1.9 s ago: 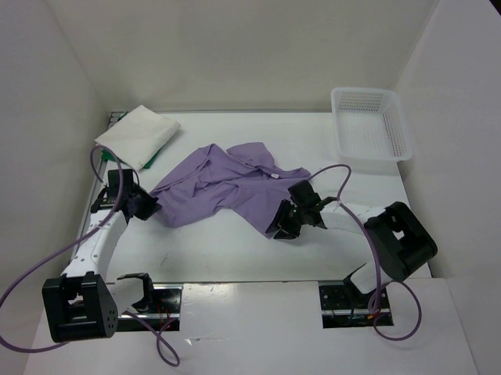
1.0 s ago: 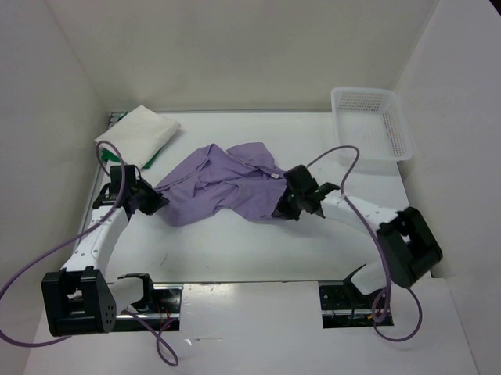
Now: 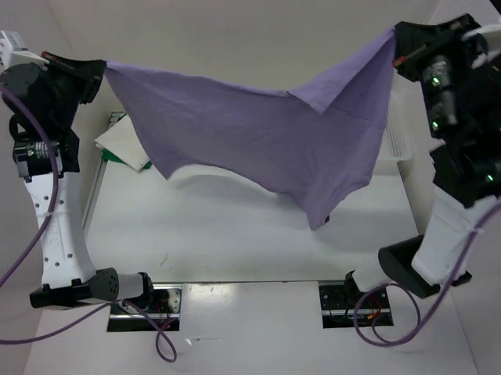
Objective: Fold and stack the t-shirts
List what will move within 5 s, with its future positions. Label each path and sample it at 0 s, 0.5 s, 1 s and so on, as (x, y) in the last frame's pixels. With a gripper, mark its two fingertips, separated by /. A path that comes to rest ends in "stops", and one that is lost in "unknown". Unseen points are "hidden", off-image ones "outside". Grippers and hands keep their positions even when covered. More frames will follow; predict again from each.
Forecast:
purple t-shirt: (266, 127) (246, 97) (231, 91) (229, 140) (229, 143) (229, 143) (230, 145) (241, 158) (249, 168) (252, 168) (251, 164)
robot's left gripper: (103, 59)/(103, 59) (146, 105)/(146, 105) (99, 36)/(99, 36) (149, 155)/(149, 155) (147, 162)/(147, 162) (149, 164)/(149, 164) (150, 166)/(150, 166) (148, 181)/(148, 181) (153, 201)/(153, 201) (153, 197)/(153, 197) (157, 181)/(157, 181)
robot's right gripper: (395, 22)/(395, 22) (326, 70)/(326, 70) outside (319, 163)/(319, 163) (264, 205)/(271, 208) (265, 202)/(268, 204) (273, 199)/(273, 199) (317, 199)/(317, 199) (333, 225)/(333, 225) (333, 196)/(333, 196) (331, 159)/(331, 159)

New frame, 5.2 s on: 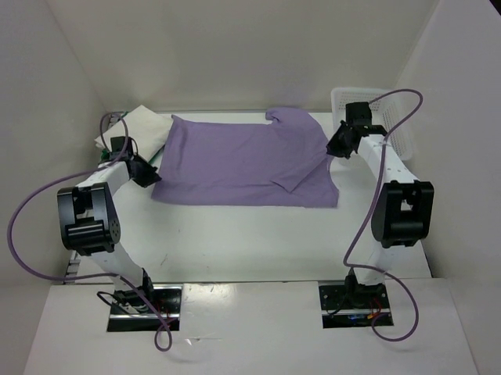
purple t-shirt: (250, 162) (250, 160) (250, 160) (250, 160) (250, 160) (250, 160) (249, 162) (250, 164) (252, 167) (255, 181) (258, 187)
robot's left gripper: (160, 178)/(160, 178) (161, 173)/(161, 173) (152, 173)/(157, 166) (158, 203)/(160, 199) (161, 196)/(162, 195) (161, 197)/(161, 197) (161, 207)/(161, 207) (161, 207)/(161, 207) (163, 209)/(163, 209) (164, 222)/(164, 222) (148, 221)/(160, 199)
robot's right gripper: (329, 152)/(329, 152) (327, 147)/(327, 147) (329, 143)/(331, 145) (326, 190)/(329, 192) (327, 203)/(333, 209) (339, 205)/(339, 205) (338, 200)/(344, 208) (336, 198)/(338, 200) (343, 201)/(343, 201) (347, 214)/(347, 214) (349, 200)/(358, 208)

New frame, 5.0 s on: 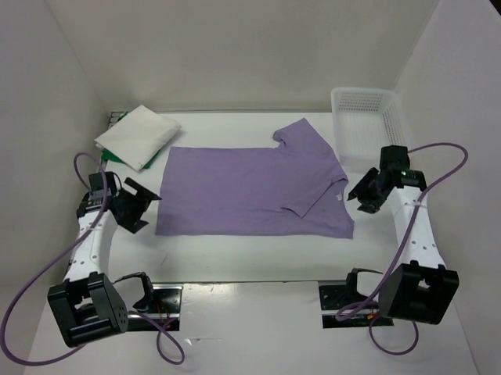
purple t-shirt: (258, 187) (258, 187) (258, 187) (258, 187) (258, 187) (258, 187) (257, 188) (254, 192) (245, 205) stops
robot's left gripper: (148, 221)/(160, 199) (208, 207)/(209, 206) (220, 217)/(221, 217) (213, 219)/(214, 219) (209, 224)/(210, 223) (206, 224)/(207, 224) (222, 217)/(223, 217) (218, 232)/(219, 232) (205, 249)/(207, 248) (173, 173)/(173, 172) (152, 163)/(157, 159)
robot's right gripper: (349, 200)/(358, 208) (305, 212)/(308, 215) (301, 209)/(304, 212) (303, 214)/(305, 215) (300, 211)/(301, 211) (286, 175)/(289, 178) (257, 206)/(257, 206) (250, 228)/(250, 228) (248, 246)/(248, 246) (293, 157)/(293, 157) (290, 145)/(292, 146)

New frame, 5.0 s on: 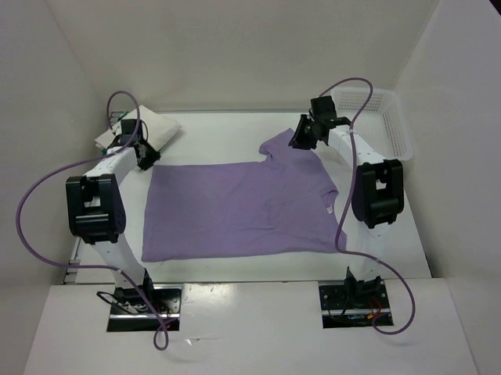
purple t-shirt: (245, 205) (245, 205) (245, 205) (245, 205) (245, 205) (245, 205) (245, 205) (244, 205) (242, 210) (241, 217) (241, 221)
robot's left gripper: (152, 163)/(157, 159) (151, 169)/(158, 163) (154, 166)/(157, 164) (156, 167)/(156, 167) (156, 169)/(156, 169) (157, 170)/(157, 170) (158, 170)/(158, 170) (156, 163)/(156, 163) (152, 174)/(152, 174) (147, 188)/(147, 188) (145, 193)/(145, 193)
robot's right gripper: (289, 145)/(292, 146) (281, 141)/(284, 143) (277, 143)/(280, 144) (277, 123)/(286, 125) (286, 129)/(296, 132) (287, 129)/(295, 131) (288, 129)/(288, 129) (312, 123)/(312, 123) (318, 157)/(318, 157) (324, 196)/(324, 196) (330, 209)/(330, 209)

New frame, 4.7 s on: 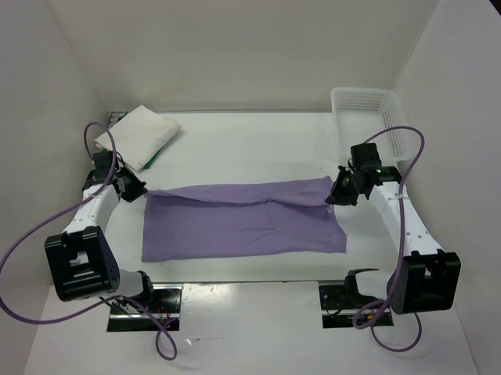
purple t-shirt: (241, 220) (241, 222) (241, 223) (241, 223) (241, 223) (241, 223) (241, 223) (241, 223) (241, 222) (240, 219) (227, 204)
robot's left gripper: (146, 190)/(146, 190) (146, 200)/(147, 200) (147, 192)/(150, 189) (197, 201)/(199, 200) (197, 201)/(199, 200) (198, 200)/(200, 199) (200, 200)/(201, 199) (202, 192)/(204, 192) (206, 198)/(207, 197) (204, 199)/(205, 198) (209, 185)/(210, 184)
robot's right gripper: (327, 201)/(327, 201) (331, 211)/(331, 211) (327, 212)/(327, 212) (293, 205)/(300, 207) (293, 203)/(297, 204) (294, 205)/(294, 205) (277, 221)/(277, 221) (269, 225)/(271, 226) (283, 228)/(283, 228) (295, 205)/(295, 205) (263, 149)/(263, 149)

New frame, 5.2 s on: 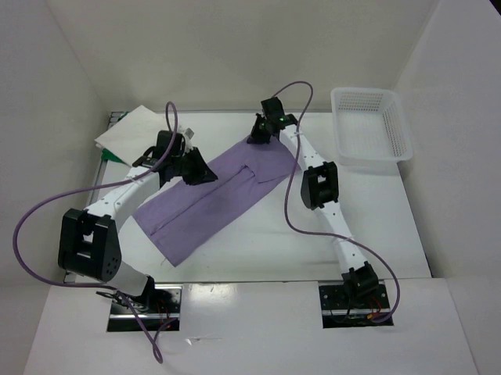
purple t-shirt: (219, 194) (221, 191) (220, 191) (218, 189) (218, 183) (218, 183) (224, 184) (258, 191) stops
robot's left gripper: (215, 179)/(216, 178) (207, 174)/(209, 174) (204, 177)/(205, 177) (205, 178)/(206, 177) (205, 175)/(207, 174) (201, 187)/(204, 186) (200, 195)/(204, 193) (218, 210)/(223, 208) (207, 245)/(218, 241) (211, 253)/(220, 250) (219, 257)/(219, 257)
robot's right gripper: (247, 142)/(247, 142) (257, 128)/(257, 128) (295, 176)/(295, 176) (288, 163)/(288, 163) (269, 147)/(276, 150) (230, 217)/(242, 220) (229, 213)/(229, 213) (282, 213)/(292, 218) (292, 249)/(298, 256) (289, 259)/(295, 267) (290, 263)/(290, 263)

